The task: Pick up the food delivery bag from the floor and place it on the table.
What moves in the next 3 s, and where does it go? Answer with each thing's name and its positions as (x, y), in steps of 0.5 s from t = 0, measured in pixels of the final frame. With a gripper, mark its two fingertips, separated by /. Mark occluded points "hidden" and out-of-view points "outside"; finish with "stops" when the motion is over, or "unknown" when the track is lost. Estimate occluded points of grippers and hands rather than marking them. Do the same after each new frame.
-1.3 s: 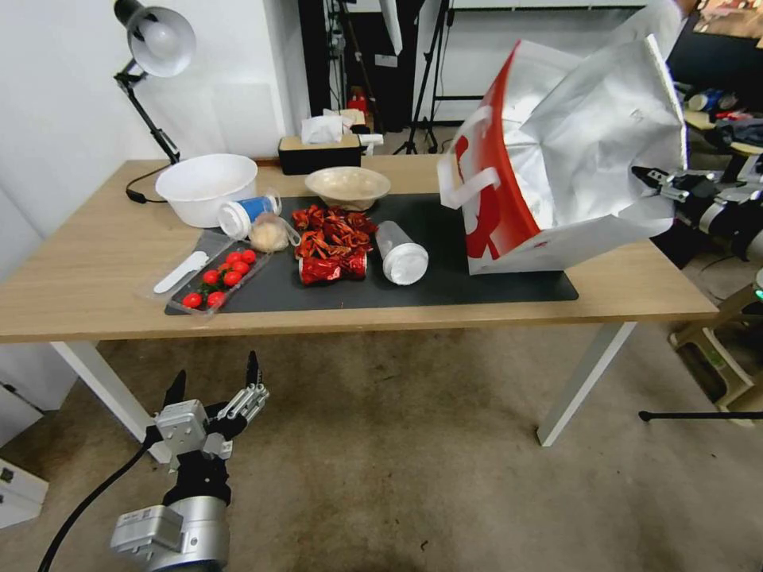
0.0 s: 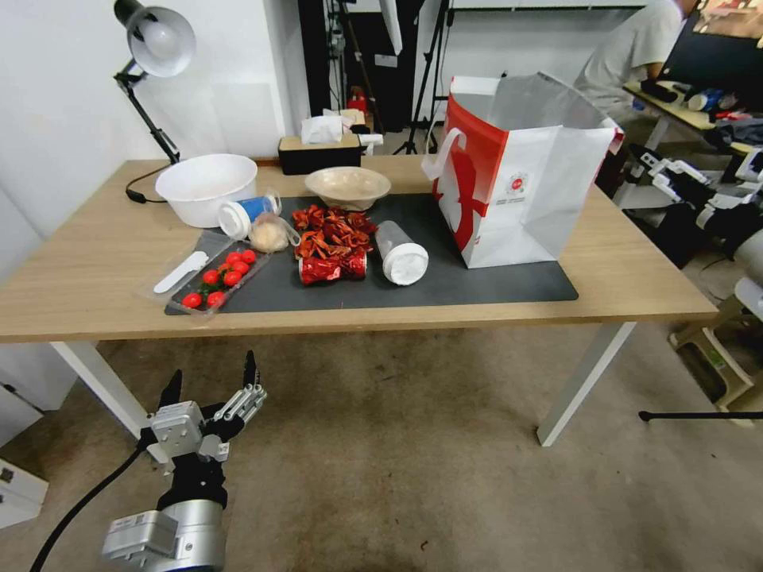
robot's left gripper: (184, 371)/(252, 352) (175, 363)/(245, 346) (177, 354)/(249, 342) (191, 356)/(261, 349) (203, 366)/(270, 362) (211, 371)/(276, 368) (211, 371)/(276, 368)
robot's right gripper: (669, 167)/(636, 144) (666, 181)/(619, 173) (636, 231)/(576, 236) (584, 310)/(526, 318) (565, 323)/(508, 330) (555, 324)/(499, 328) (555, 324)/(499, 328)

